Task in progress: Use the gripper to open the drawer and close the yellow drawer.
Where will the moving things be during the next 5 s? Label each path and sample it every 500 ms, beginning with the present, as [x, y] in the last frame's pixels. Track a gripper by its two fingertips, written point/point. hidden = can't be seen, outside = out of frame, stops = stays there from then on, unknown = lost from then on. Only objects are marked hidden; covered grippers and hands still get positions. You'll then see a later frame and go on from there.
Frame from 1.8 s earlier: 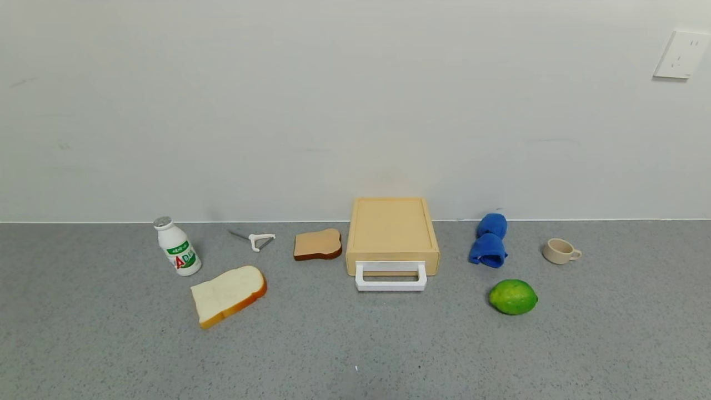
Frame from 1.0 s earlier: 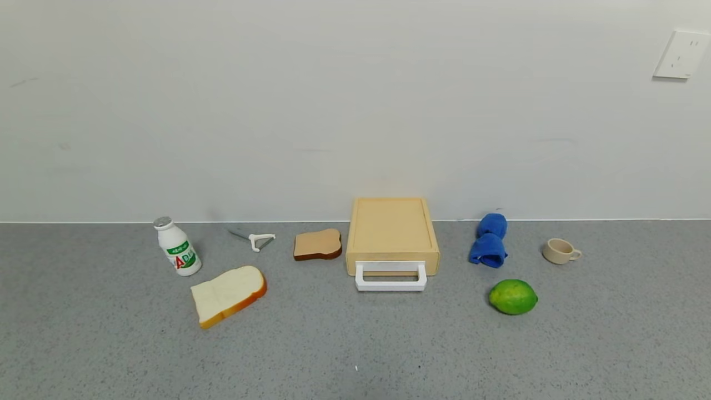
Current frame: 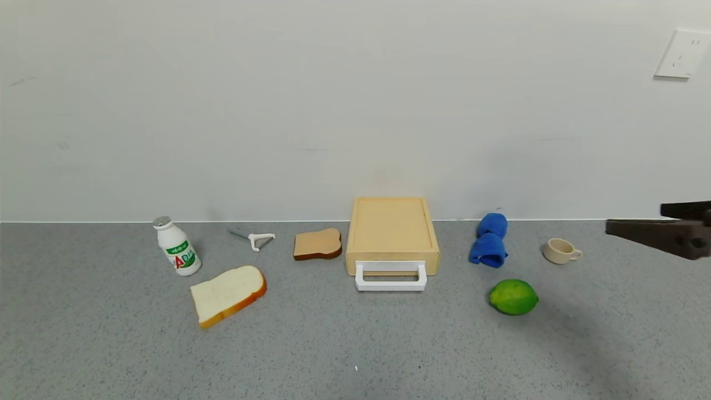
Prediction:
yellow drawer with white handle: [392, 246] [392, 246] [392, 246] [392, 246] [392, 246] [392, 246] [392, 246] [393, 252] [394, 263] [395, 275] [397, 289]
robot's right gripper: [602, 229]/[655, 213] [482, 247]/[525, 225] [403, 266]/[443, 243] [373, 280]/[411, 259] [364, 288]/[402, 269] [363, 290]/[400, 271] [364, 295]/[402, 277] [364, 311]/[404, 293] [363, 324]/[406, 305] [364, 338]/[410, 318] [367, 355]/[415, 335]

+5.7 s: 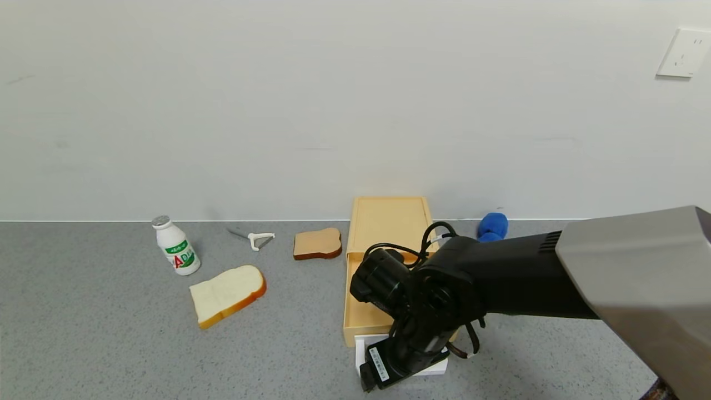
robot's right gripper: [370, 385]/[422, 361] [367, 384]/[420, 360] [375, 379]/[433, 354] [410, 366]/[473, 341] [439, 334]/[497, 318] [448, 330]/[505, 315] [443, 340]/[499, 323] [434, 349]/[489, 329] [386, 354]/[447, 335] [370, 353]/[429, 340] [368, 344]/[424, 337]

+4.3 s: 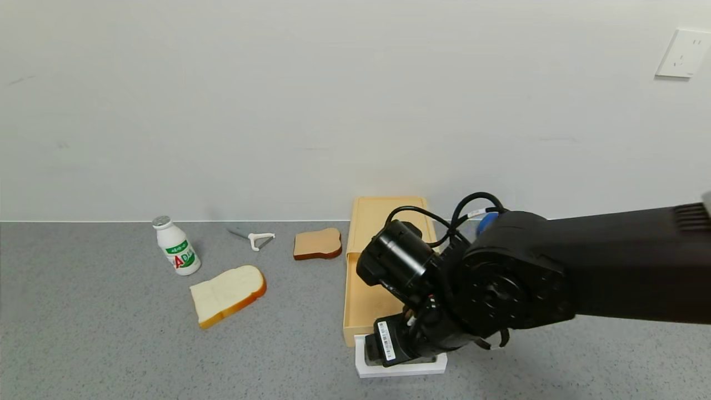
yellow drawer with white handle: [400, 308] [400, 308] [397, 303] [393, 296] [393, 282] [393, 266] [392, 253] [392, 246] stops
robot's right gripper: [374, 353]/[434, 338] [368, 345]/[425, 338] [367, 335]/[422, 331] [362, 325]/[416, 322] [364, 308]/[415, 307] [361, 290]/[409, 290] [361, 274]/[406, 274] [361, 268]/[405, 268] [361, 271]/[407, 266] [395, 255]/[450, 243] [526, 261]/[580, 235]

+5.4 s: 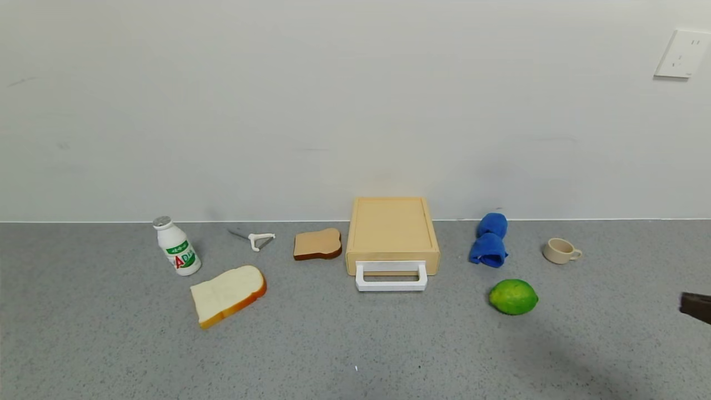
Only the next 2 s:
robot's right gripper: [686, 307]/outside outside outside outside outside

